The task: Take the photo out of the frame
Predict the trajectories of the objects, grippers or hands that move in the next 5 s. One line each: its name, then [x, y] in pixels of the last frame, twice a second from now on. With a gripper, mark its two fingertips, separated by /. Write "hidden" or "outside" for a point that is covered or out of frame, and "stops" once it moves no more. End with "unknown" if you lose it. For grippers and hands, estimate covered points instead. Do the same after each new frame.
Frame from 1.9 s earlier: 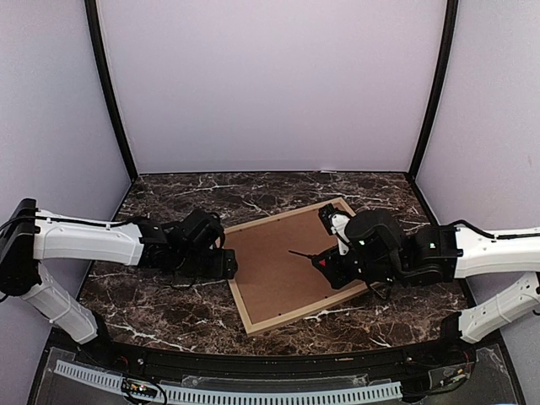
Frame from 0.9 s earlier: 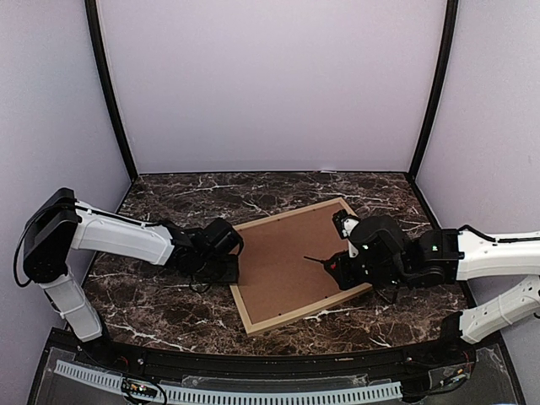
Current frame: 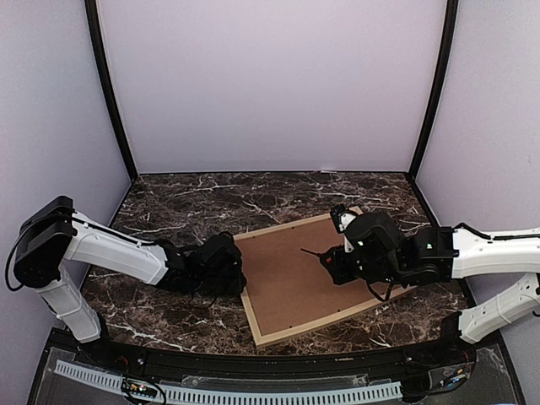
red-handled screwdriver: [327, 258] [320, 262] [298, 262] [284, 266] [283, 266] [283, 267] [282, 268] [277, 271] [273, 273] stops
robot's left gripper: [237, 285]/[246, 284] [235, 294]/[253, 293] [211, 270]/[230, 269] [223, 271]/[235, 270] [229, 273]/[240, 273] [231, 276]/[241, 275] [231, 275]/[240, 273] [234, 274]/[243, 272] [236, 273]/[243, 271] stops
robot's right gripper: [322, 258]/[328, 257] [313, 262]/[320, 261] [291, 261]/[298, 260] [277, 265]/[284, 264] [277, 266]/[283, 265] [277, 266]/[283, 265] [277, 267]/[283, 266] [274, 272]/[281, 270] [269, 274]/[275, 273] stops

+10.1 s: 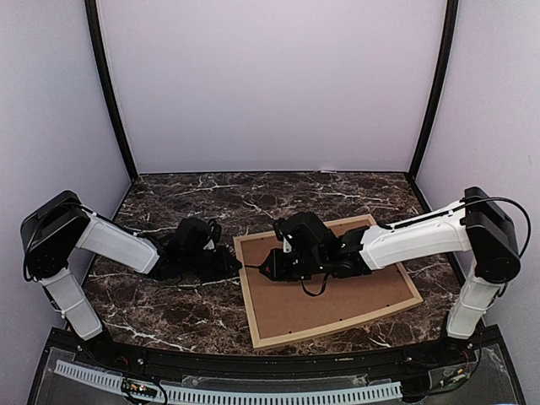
wooden picture frame: [320, 273] [319, 273] [318, 273] [318, 273] [318, 273] [318, 273] [318, 273] [318, 272] [316, 275] [312, 277] [306, 278]
red-handled screwdriver: [267, 268] [267, 269] [269, 265] [288, 246] [321, 255] [337, 259] [338, 261] [332, 268] [326, 265] [324, 262] [323, 261]
robot's left gripper: [239, 268]/[242, 267] [238, 268]/[241, 266] [236, 268]/[239, 267] [218, 273]/[223, 272] [209, 253]/[222, 254] [238, 229]/[251, 237] [272, 223]/[285, 239] [278, 226]/[285, 233] [277, 232]/[280, 236] [266, 239]/[269, 242] [257, 242]/[262, 244]
robot's right gripper: [258, 271]/[264, 272] [257, 272]/[263, 272] [254, 269]/[259, 269] [287, 246]/[291, 245] [325, 253]/[331, 253] [334, 259]/[340, 259] [334, 260]/[340, 260] [327, 269]/[333, 268] [321, 264]/[327, 263] stops

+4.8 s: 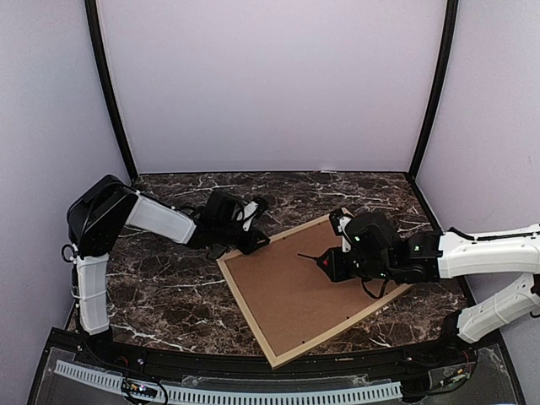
wooden picture frame: [310, 278] [302, 278] [295, 278] [288, 278] [285, 279] [285, 279] [286, 279] [285, 275] [284, 269] [276, 261] [287, 263]
robot's left gripper: [261, 240]/[266, 243] [249, 245]/[254, 246] [237, 249]/[239, 250] [226, 252]/[228, 252] [204, 264]/[211, 263] [207, 253]/[222, 257] [230, 251]/[243, 256] [242, 245]/[246, 247] [233, 246]/[238, 247] [212, 253]/[218, 253] [220, 264]/[225, 262]

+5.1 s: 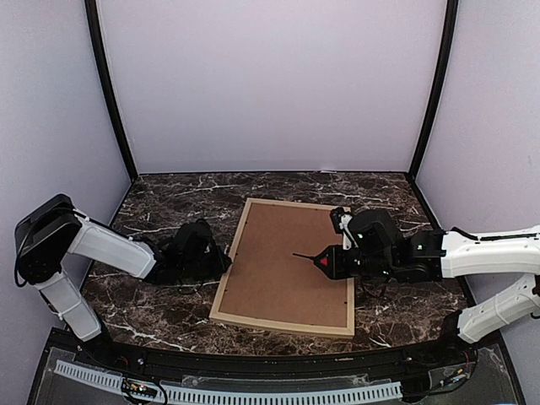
wooden picture frame: [290, 263] [306, 269] [320, 270] [330, 269] [335, 268] stops
red-handled screwdriver: [320, 260] [322, 260] [326, 261] [332, 263] [336, 268] [329, 280] [314, 298] [312, 301] stops
robot's left gripper: [225, 267]/[230, 265] [241, 283]/[251, 279] [253, 287]/[264, 284] [271, 282]/[279, 280] [269, 282]/[281, 281] [259, 280]/[270, 283] [259, 299]/[267, 301] [267, 302]/[273, 304] stops
robot's right gripper: [315, 260]/[322, 260] [318, 260]/[324, 260] [321, 262]/[327, 262] [327, 265]/[333, 264] [332, 267]/[338, 267] [324, 280]/[330, 279] [306, 304]/[312, 302] stops

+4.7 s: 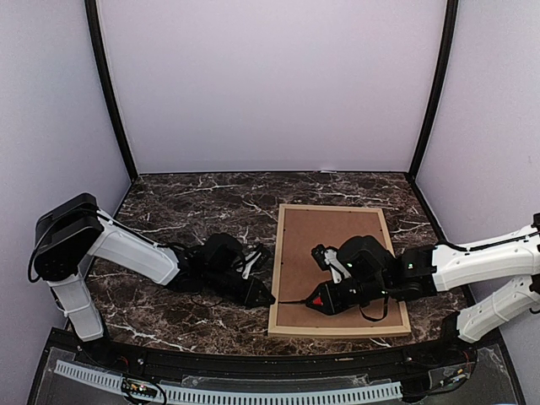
red-handled screwdriver: [311, 301] [311, 301] [310, 300] [309, 299] [308, 298] [307, 297] [306, 296] [305, 295] [305, 296] [304, 296] [297, 288]
robot's right gripper: [307, 304]/[312, 302] [306, 303]/[311, 301] [305, 302]/[310, 301] [304, 301]/[310, 299] [303, 300]/[309, 298] [302, 299]/[308, 296] [300, 297]/[306, 295] [298, 297]/[304, 294] [296, 299]/[302, 294] stops

